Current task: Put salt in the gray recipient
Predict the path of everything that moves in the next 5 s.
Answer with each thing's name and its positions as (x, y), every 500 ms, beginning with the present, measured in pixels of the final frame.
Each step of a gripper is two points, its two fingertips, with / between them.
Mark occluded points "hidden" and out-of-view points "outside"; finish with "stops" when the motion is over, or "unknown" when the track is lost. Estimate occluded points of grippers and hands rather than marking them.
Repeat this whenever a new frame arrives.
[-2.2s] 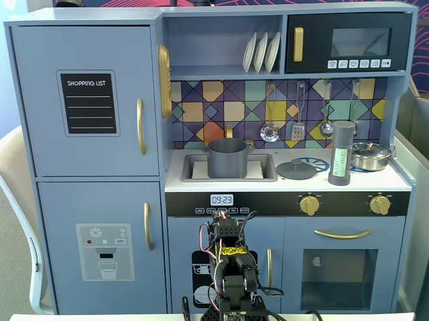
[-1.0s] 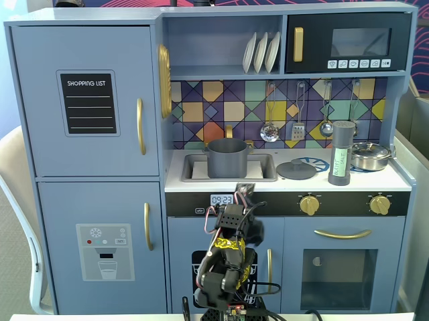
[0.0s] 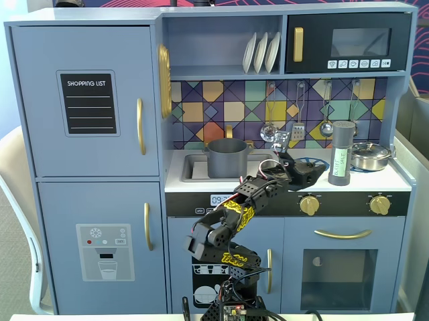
gray salt shaker: (341, 153) (341, 153) (341, 153) (341, 153) (341, 153) (342, 153) (342, 151) (329, 147) (288, 132) (246, 116) (213, 105)
black robot gripper: (326, 166)/(318, 166) (339, 161)/(324, 162) (351, 157)/(330, 158) (360, 154)/(334, 155) (363, 153)/(336, 153) (362, 148)/(336, 150) (357, 146)/(334, 148) (344, 143)/(322, 142) (299, 132)/(282, 124) (254, 122)/(241, 106) (218, 114)/(210, 92)

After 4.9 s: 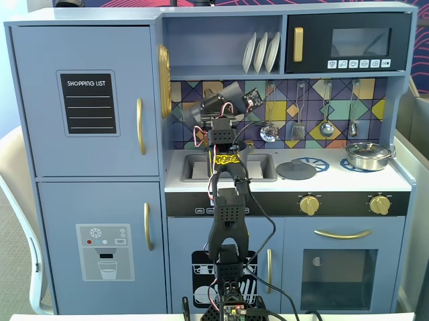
gray salt shaker: (212, 104) (214, 109) (216, 114) (215, 115) (212, 112) (212, 112) (215, 116) (218, 121) (214, 113) (242, 108) (295, 109)
black robot gripper: (219, 113)/(208, 91) (215, 118)/(215, 97) (211, 122)/(222, 104) (207, 123)/(225, 106) (203, 120)/(223, 103) (203, 120)/(224, 103) (206, 124)/(227, 107) (209, 128)/(229, 111) (206, 122)/(224, 102) (240, 115)/(245, 99) (303, 111)/(287, 104)

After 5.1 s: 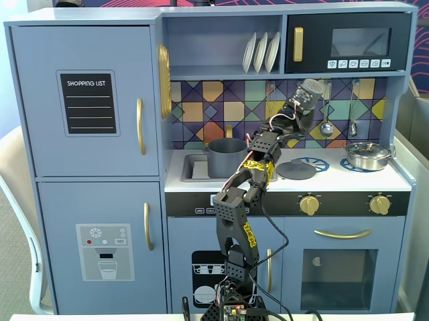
gray salt shaker: (306, 109) (322, 123) (336, 144) (341, 152) (344, 152) stops
black robot gripper: (315, 110)/(295, 105) (337, 119)/(313, 119) (352, 138)/(327, 139) (356, 146)/(333, 146) (364, 149)/(338, 148) (360, 154)/(335, 152) (313, 169)/(300, 167) (246, 200)/(240, 200) (231, 231)/(226, 231) (229, 255)/(224, 255) (229, 257)/(224, 257)

